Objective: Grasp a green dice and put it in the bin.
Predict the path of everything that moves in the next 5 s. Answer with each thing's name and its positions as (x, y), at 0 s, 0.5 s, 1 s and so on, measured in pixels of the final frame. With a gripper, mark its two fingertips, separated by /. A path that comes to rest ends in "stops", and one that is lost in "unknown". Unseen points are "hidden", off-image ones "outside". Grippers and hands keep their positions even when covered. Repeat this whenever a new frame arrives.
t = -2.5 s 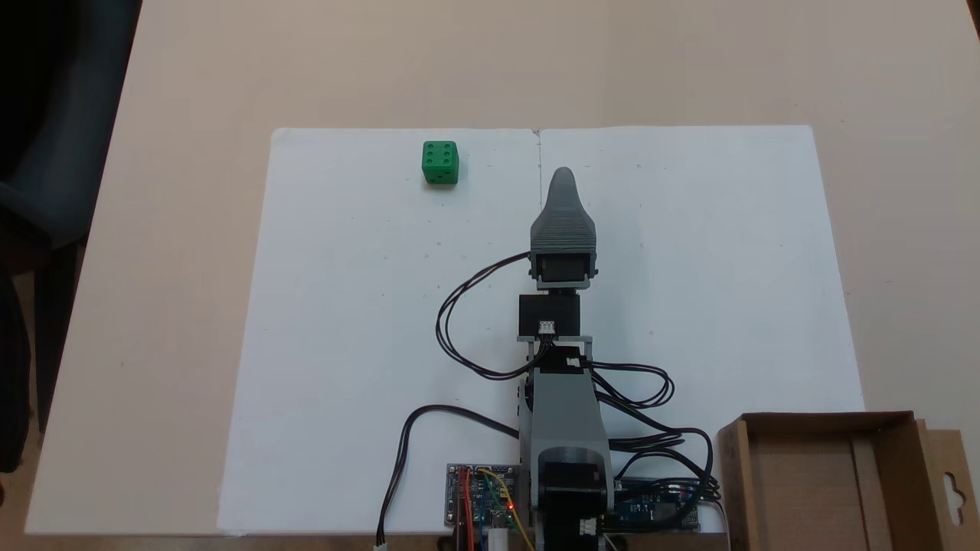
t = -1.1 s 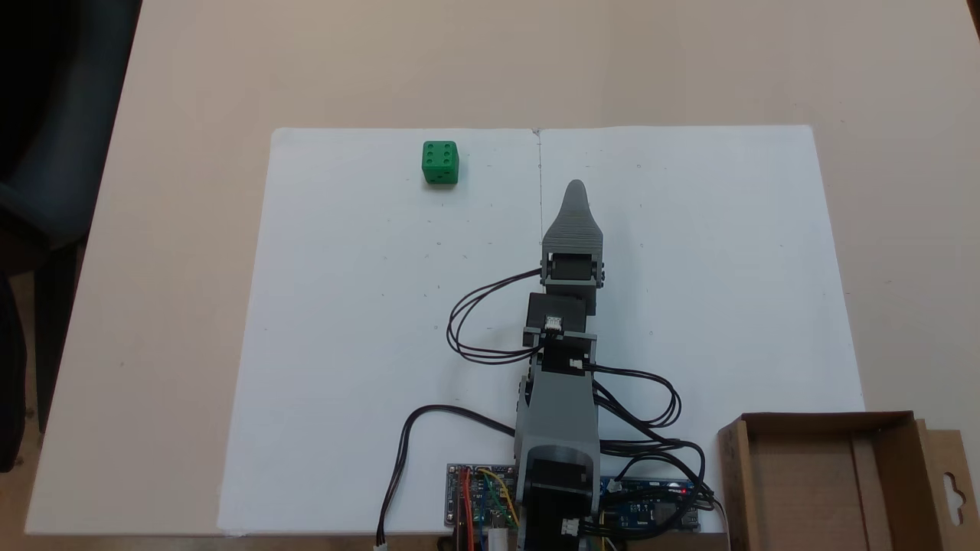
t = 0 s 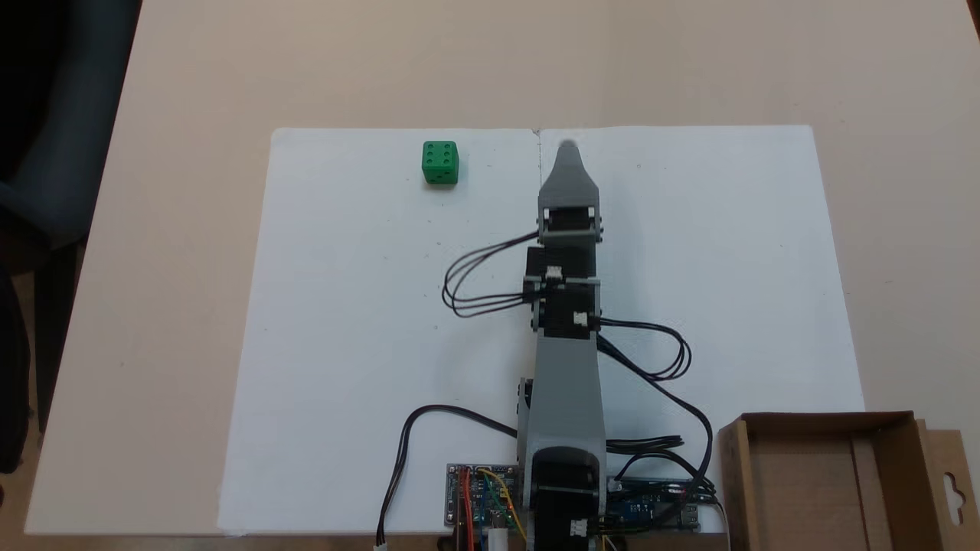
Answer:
gripper: (584, 124)/(569, 152) outside/(551, 54) (393, 93)/(433, 133) (404, 97)/(441, 134) (389, 63)/(427, 99) (390, 68)/(427, 103) (377, 82)/(414, 114) (374, 89)/(411, 119) (383, 98)/(418, 128) (386, 102)/(420, 132) (402, 119)/(421, 134)

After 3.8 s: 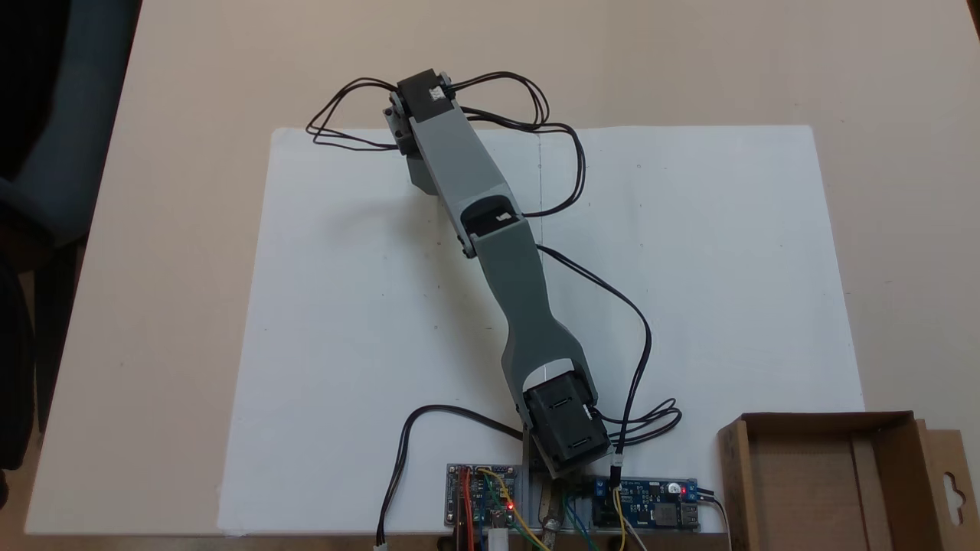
gripper: (378, 95)/(414, 125) (385, 101)/(420, 131) (392, 109)/(421, 134) (408, 112)/(426, 128) (597, 48)/(606, 75) (872, 160)/(848, 188) outside/(962, 384) outside/(944, 517) outside/(923, 509) outside outside/(782, 43)

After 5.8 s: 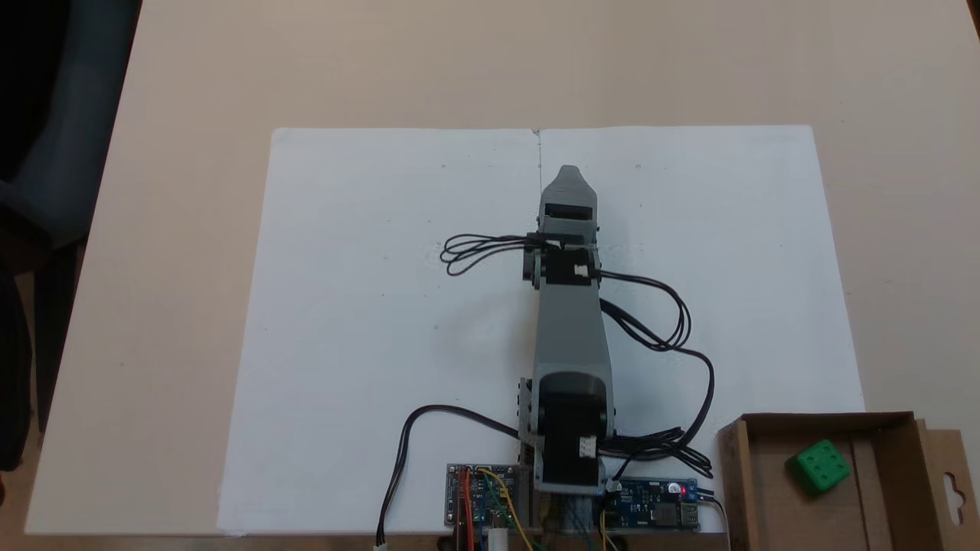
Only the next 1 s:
gripper: (564, 118)/(560, 166) (568, 167)/(559, 198) (571, 178)/(560, 192)

